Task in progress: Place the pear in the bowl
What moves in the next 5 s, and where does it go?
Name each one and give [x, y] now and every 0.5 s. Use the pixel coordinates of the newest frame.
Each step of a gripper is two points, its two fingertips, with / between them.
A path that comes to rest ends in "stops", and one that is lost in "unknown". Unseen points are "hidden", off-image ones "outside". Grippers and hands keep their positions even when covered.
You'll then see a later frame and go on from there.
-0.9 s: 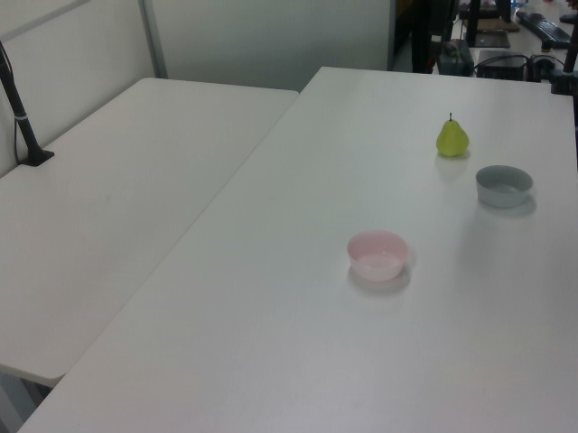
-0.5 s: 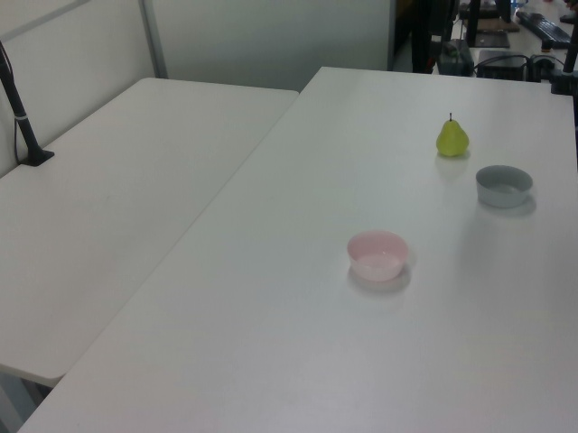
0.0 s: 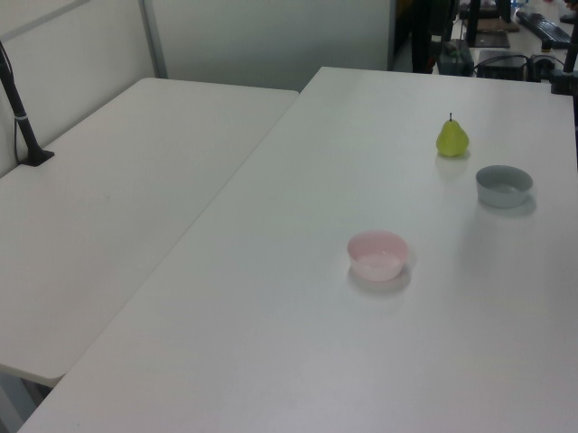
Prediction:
green pear: [452, 139] [452, 139] [452, 139] [452, 139] [452, 139] [452, 139] [452, 139] [453, 136] [454, 113] [452, 75] [442, 44]
gripper: [444, 42]/[435, 55] [446, 41]/[444, 55] [456, 28]/[462, 45] [479, 35]/[485, 50] [470, 84]/[474, 100] [459, 110]/[462, 128] [455, 124]/[458, 142] [456, 132]/[458, 145] [458, 109]/[461, 121] [460, 66]/[461, 77] [449, 38]/[449, 47]

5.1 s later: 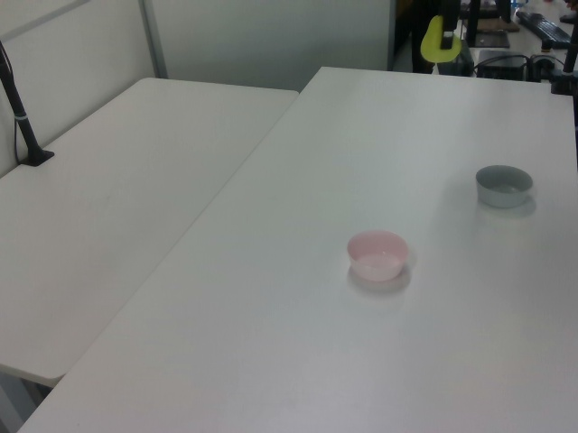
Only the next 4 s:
green pear: [441, 41] [423, 80] [395, 159] [376, 220] [375, 242] [379, 251] stops
gripper: [445, 40]/[445, 49] [427, 79]/[428, 88] [399, 159]/[400, 173] [379, 215]/[381, 232] [379, 235]/[381, 254] [378, 228]/[378, 253] [381, 195]/[378, 219] [408, 123]/[401, 146] [445, 56]/[430, 74]

